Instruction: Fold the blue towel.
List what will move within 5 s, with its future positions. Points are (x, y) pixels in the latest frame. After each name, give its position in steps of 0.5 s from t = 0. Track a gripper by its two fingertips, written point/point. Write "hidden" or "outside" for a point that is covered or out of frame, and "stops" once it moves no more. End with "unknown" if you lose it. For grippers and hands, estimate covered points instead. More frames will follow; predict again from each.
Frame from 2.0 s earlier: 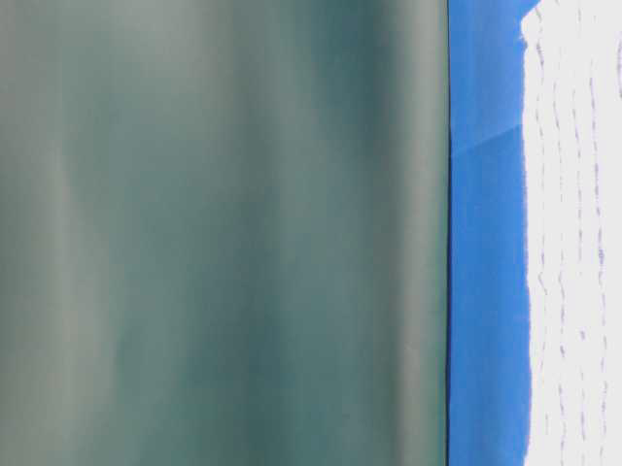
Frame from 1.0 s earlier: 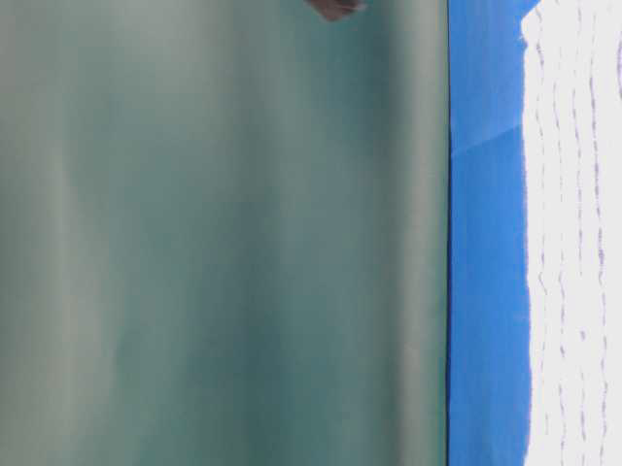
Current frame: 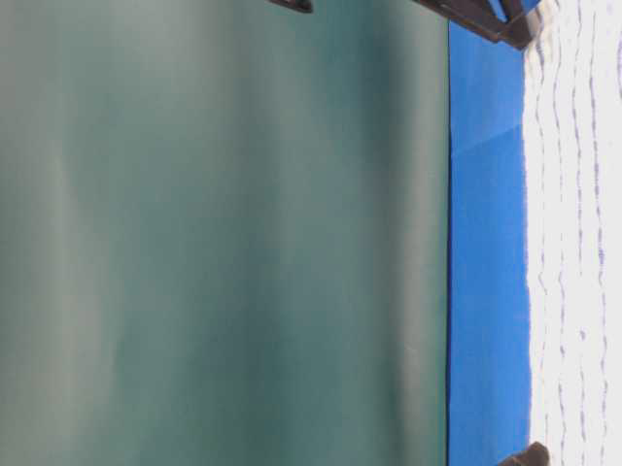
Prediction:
white towel with blue stripes: (575, 231) (570, 228) (565, 226) (554, 226) (525, 228) (557, 228) (600, 225) (616, 223) (616, 223) (616, 223) (616, 217)
left gripper: (536, 445)/(546, 453) (524, 444)/(534, 452) (512, 443)/(523, 451) (491, 444)/(502, 450) outside outside outside outside outside (568, 455)/(579, 464) (614, 464)/(620, 464)
right gripper: (500, 41)/(525, 47) (490, 43)/(509, 44) (479, 45)/(494, 41) (468, 43)/(479, 35) outside outside outside outside outside (560, 2)/(567, 0) (595, 4)/(603, 0)

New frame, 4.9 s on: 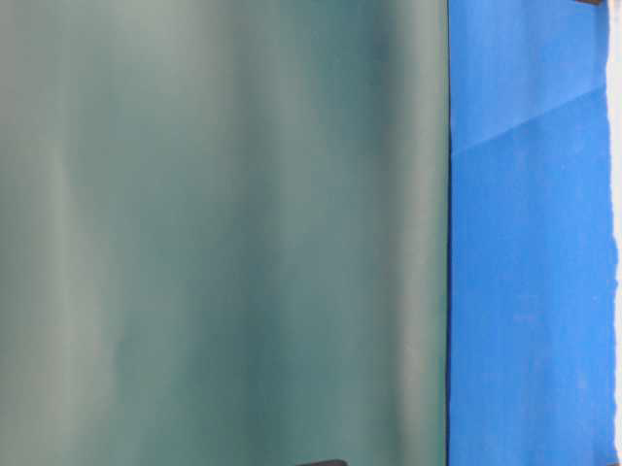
white towel with blue stripes: (616, 218) (616, 214) (590, 221) (567, 221) (543, 191) (532, 141) (542, 116) (561, 153) (557, 213) (552, 219) (558, 225)
left gripper: (612, 464)/(620, 464) (620, 463)/(620, 464) outside outside (495, 293)/(506, 303) (474, 79)/(486, 87) (493, 46)/(506, 54) (521, 86)/(534, 93) (540, 192)/(556, 201) (565, 234)/(588, 279) (511, 375)/(557, 399)
right gripper: (595, 4)/(603, 0) outside (542, 0)/(552, 0) outside (412, 97)/(421, 89) (387, 157)/(394, 150) (403, 164)/(410, 157) (413, 203)/(420, 196) (419, 240)/(427, 232) (431, 254)/(440, 246) (417, 243)/(427, 235)

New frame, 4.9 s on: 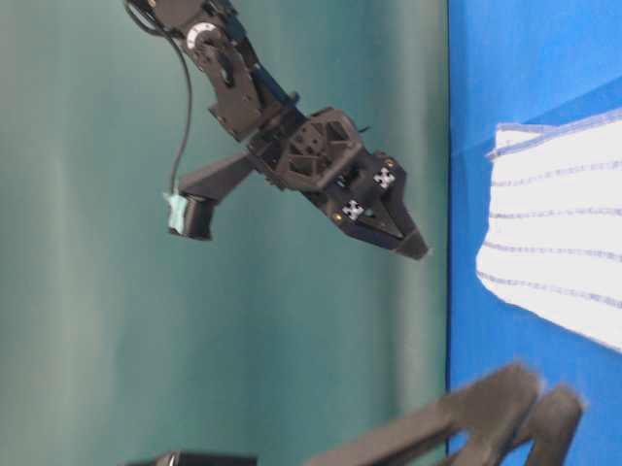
white towel with blue stripes: (558, 225) (558, 225) (558, 225) (558, 225) (558, 225) (558, 225) (558, 225) (557, 225) (548, 224) (528, 224) (518, 229)
left gripper: (525, 369)/(575, 395) (449, 400)/(475, 414) (403, 368)/(416, 378) (392, 322)/(403, 329) (412, 284)/(422, 291) (463, 263)/(472, 270) (492, 256)/(501, 263) (491, 261)/(499, 267) (471, 272)/(480, 279) (422, 277)/(431, 285) (409, 280)/(420, 289)
right gripper: (418, 258)/(428, 250) (415, 176)/(425, 168) (421, 114)/(431, 105) (419, 119)/(428, 110) (438, 146)/(447, 138) (484, 169)/(493, 160) (508, 172)/(517, 161) (503, 173)/(512, 165) (482, 178)/(491, 170) (446, 173)/(455, 164) (448, 161)/(459, 150)

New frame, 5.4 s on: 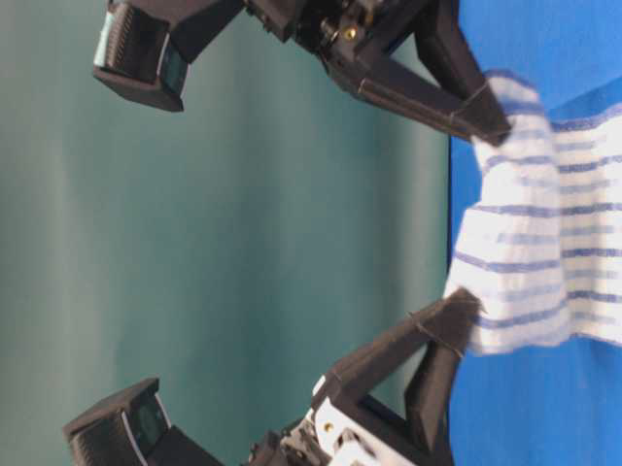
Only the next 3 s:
white towel with blue stripes: (540, 223) (584, 228) (594, 228) stops
left gripper: (465, 290)/(478, 303) (553, 322)/(569, 340) (617, 338)/(620, 356) (620, 346)/(620, 369) (531, 361)/(580, 421) (369, 437)/(392, 456) outside
right gripper: (497, 144)/(509, 130) (583, 126)/(596, 109) (620, 114)/(620, 96) (620, 106)/(620, 86) (559, 127)/(613, 76) (383, 66)/(404, 48) outside

